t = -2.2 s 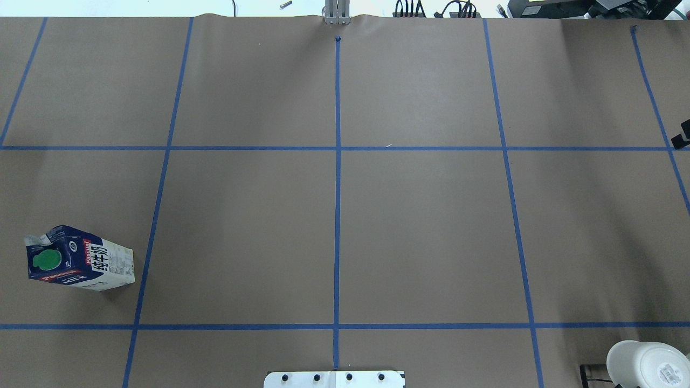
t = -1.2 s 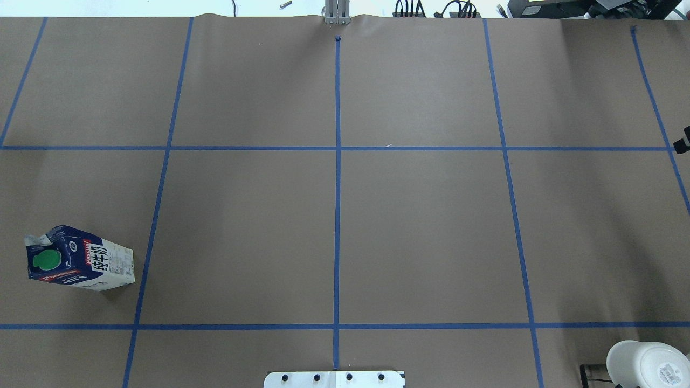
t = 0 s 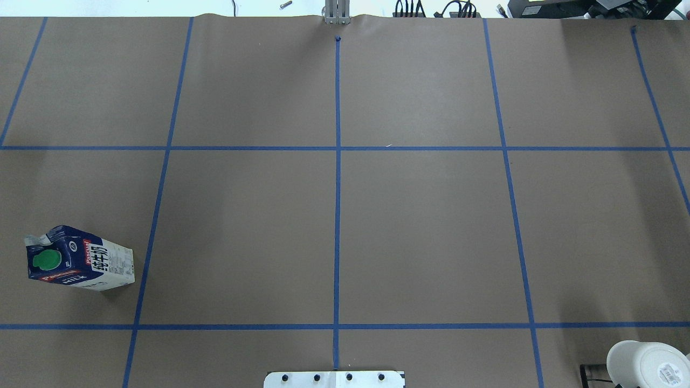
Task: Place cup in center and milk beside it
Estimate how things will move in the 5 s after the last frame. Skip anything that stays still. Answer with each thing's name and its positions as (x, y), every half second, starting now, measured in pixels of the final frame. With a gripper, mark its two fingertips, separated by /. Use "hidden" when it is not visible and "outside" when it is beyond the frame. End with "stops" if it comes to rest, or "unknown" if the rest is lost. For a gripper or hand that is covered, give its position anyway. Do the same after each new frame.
white mug: hidden hidden hidden hidden hidden hidden hidden (607, 126) (445, 138) (379, 154) (343, 148)
robot's right gripper: outside outside outside outside outside outside outside (623, 122)/(624, 122) (467, 138)/(469, 139) (401, 152)/(402, 152) (361, 143)/(363, 142)

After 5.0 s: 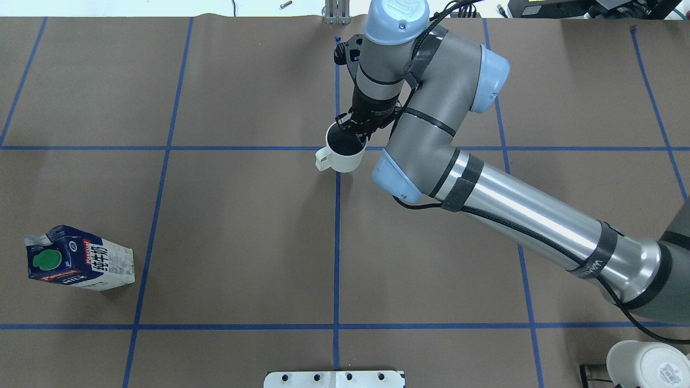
blue and white milk carton: (80, 260) (80, 260) (80, 260) (80, 260) (80, 260) (80, 260) (80, 260) (80, 260) (80, 260) (82, 260) (103, 236)
robot's left gripper: outside outside outside outside/(20, 147) (14, 208)/(63, 188) (19, 251)/(72, 231) (23, 259)/(77, 243) (33, 254)/(86, 238) (40, 250)/(91, 235) (51, 248)/(88, 237) (64, 238)/(94, 229)
robot's right gripper: (362, 143)/(364, 142) (353, 147)/(354, 147) (339, 147)/(355, 142) (343, 116)/(381, 107) (387, 104)/(425, 98) (406, 111)/(443, 105) (423, 115)/(459, 109) (448, 120)/(484, 114) (451, 121)/(487, 114) (451, 121)/(487, 115) (459, 114)/(496, 108)

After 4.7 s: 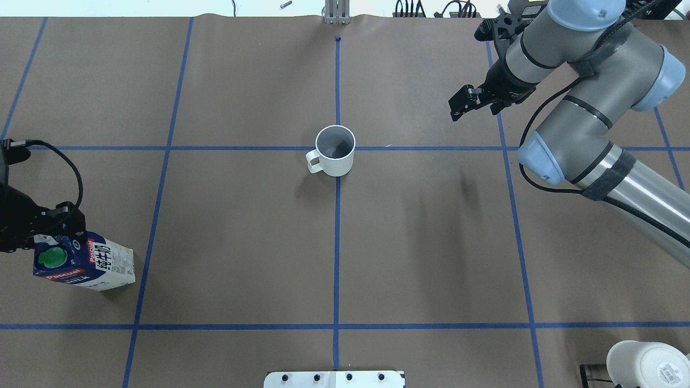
blue and white milk carton: (83, 261) (117, 217) (170, 159) (233, 107) (274, 92) (287, 99) stops
robot's left gripper: (53, 247)/(88, 237) (77, 217)/(107, 208) (147, 137)/(175, 132) (216, 84)/(243, 82) (258, 69)/(284, 68) (274, 78)/(300, 77) (268, 78)/(312, 75) (193, 65)/(238, 60) (37, 97)/(84, 105) outside/(5, 155) outside
robot's right gripper: (452, 120)/(488, 114) (482, 110)/(519, 106) (591, 141)/(631, 135) (636, 161)/(677, 154) (650, 164)/outside (650, 164)/outside (648, 163)/outside (647, 161)/(689, 154) (646, 160)/(688, 154) (652, 157)/outside (666, 153)/outside

